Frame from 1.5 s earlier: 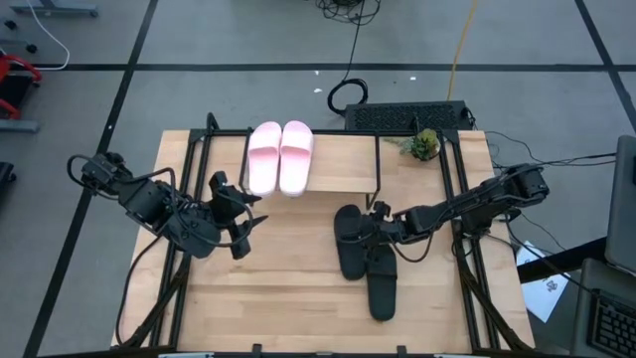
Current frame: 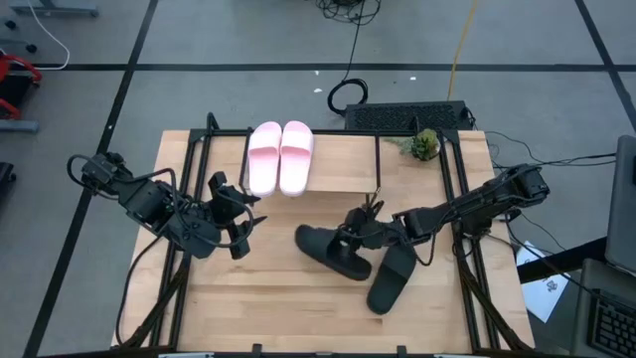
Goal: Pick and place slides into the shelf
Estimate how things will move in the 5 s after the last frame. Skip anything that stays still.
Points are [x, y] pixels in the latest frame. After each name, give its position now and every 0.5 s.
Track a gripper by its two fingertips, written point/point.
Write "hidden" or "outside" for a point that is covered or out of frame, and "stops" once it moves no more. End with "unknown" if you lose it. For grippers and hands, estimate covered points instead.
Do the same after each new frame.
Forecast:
black slide sandal: [333, 252] [330, 212] [328, 172] [326, 146] [325, 142] [327, 134] [329, 126] [330, 121] stops
robot's left gripper: [261, 199]/[268, 216] [261, 199]/[268, 216] [257, 186]/[264, 202] [246, 175]/[253, 191] [244, 168]/[251, 184] [261, 150]/[270, 165] [292, 140]/[301, 153] [304, 137]/[312, 150] [304, 139]/[313, 147] [311, 143]/[319, 149] [313, 154]/[322, 160]
robot's right gripper: [331, 233]/[331, 233] [345, 167]/[345, 167] [354, 141]/[355, 141] [341, 128]/[342, 128] [343, 127]/[343, 127] [343, 128]/[344, 128] [352, 119]/[352, 119] [353, 109]/[354, 109] stops

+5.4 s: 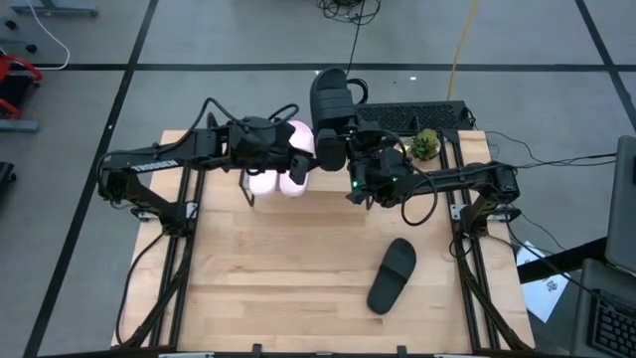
black slide sandal: [331, 119] [331, 119] [332, 119] [333, 120] [334, 120] [338, 122] [341, 122] [340, 129] [344, 132] [340, 128] [335, 139]
robot's left gripper: [313, 155]/[321, 160] [315, 154]/[324, 158] [321, 157]/[330, 161] [325, 157]/[326, 158] [324, 159]/[325, 160] [324, 160]/[325, 162] [325, 161]/[327, 162] [321, 165]/[323, 167] [323, 168]/[325, 170] [320, 164]/[322, 165] [334, 174]/[335, 174]
robot's right gripper: [353, 108]/[354, 108] [353, 108]/[354, 108] [353, 108]/[354, 108] [353, 108]/[354, 109] [353, 114]/[354, 114] [353, 121]/[360, 121] [347, 126]/[363, 126] [348, 130]/[365, 128] [349, 149]/[366, 144] [351, 197]/[367, 187] [374, 209]/[388, 196]

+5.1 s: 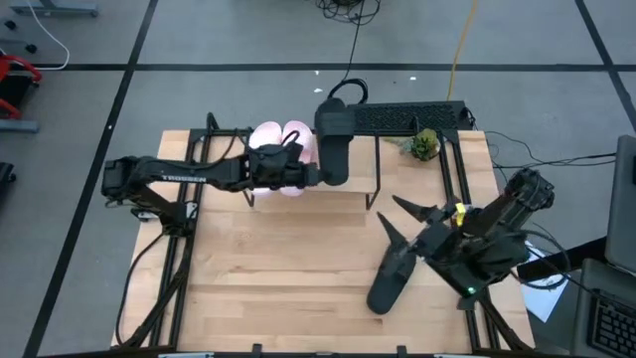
black slide sandal: [334, 141] [326, 164] [325, 189] [325, 213] [330, 226] [338, 233] [340, 234] stops
robot's left gripper: [331, 175]/[332, 175] [320, 202]/[321, 201] [318, 221]/[319, 221] [319, 253]/[320, 253] [327, 264]/[328, 265] [335, 270]/[336, 271] [337, 270]/[338, 271] stops
robot's right gripper: [379, 211]/[393, 197] [382, 216]/[395, 201] [379, 220]/[392, 205] [371, 216]/[385, 203] [368, 211]/[382, 198] [386, 195]/[399, 184] [425, 155]/[433, 149] [445, 144]/[451, 139] [462, 168]/[459, 160] [428, 168]/[425, 159] [387, 124]/[386, 119]

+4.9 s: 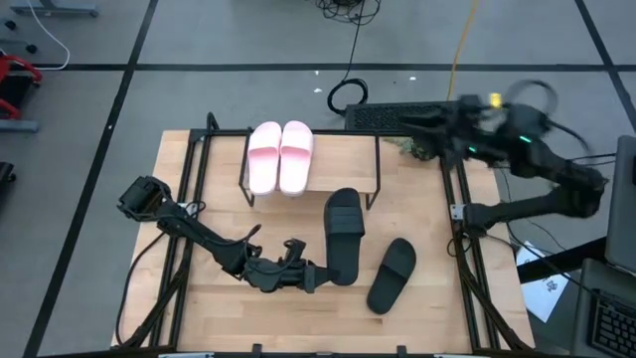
black slide sandal: [344, 236] [346, 235] [352, 226] [355, 221] [354, 219] [351, 217] [355, 209] [359, 202] [360, 199] [356, 191] [340, 166]
robot's left gripper: [338, 274]/[339, 274] [340, 272]/[341, 273] [348, 261]/[348, 262] [348, 259]/[349, 260] [348, 256]/[349, 257] [347, 257]/[348, 258] [351, 248]/[352, 249] [354, 239]/[355, 240] [355, 238]/[355, 238] [353, 245]/[354, 248] [343, 269]/[346, 273]
robot's right gripper: [399, 124]/[398, 117] [363, 131]/[360, 128] [365, 155]/[361, 154] [367, 172]/[363, 172] [372, 170]/[365, 169] [374, 167]/[367, 166] [370, 172]/[363, 171] [363, 170]/[359, 169] [359, 167]/[359, 167] [358, 157]/[357, 157] [344, 139]/[343, 139]

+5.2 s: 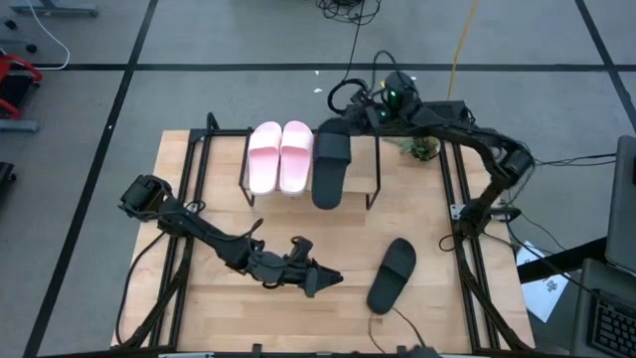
black slide sandal: [331, 163] [335, 144] [332, 145] [330, 154] [329, 157] stops
robot's right gripper: [334, 133]/[333, 133] [338, 113]/[338, 114] [334, 121]/[334, 121] [331, 127]/[330, 128] [331, 131]/[331, 131] [332, 134]/[332, 134] [332, 134]/[332, 134] [332, 135]/[333, 135] [332, 135]/[333, 134] [332, 133]/[333, 132] [333, 130]/[335, 129]

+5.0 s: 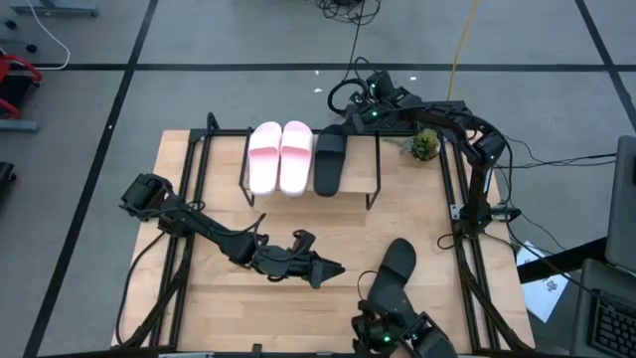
robot's right gripper: [333, 130]/[335, 129] [336, 120]/[338, 119] [342, 98]/[342, 99] [378, 131]/[368, 129] [459, 218]/[445, 210] [429, 250]/[430, 243] [410, 259]/[411, 253] [402, 261]/[403, 256] [401, 260]/[402, 255] [401, 260]/[402, 256] [400, 267]/[401, 262]

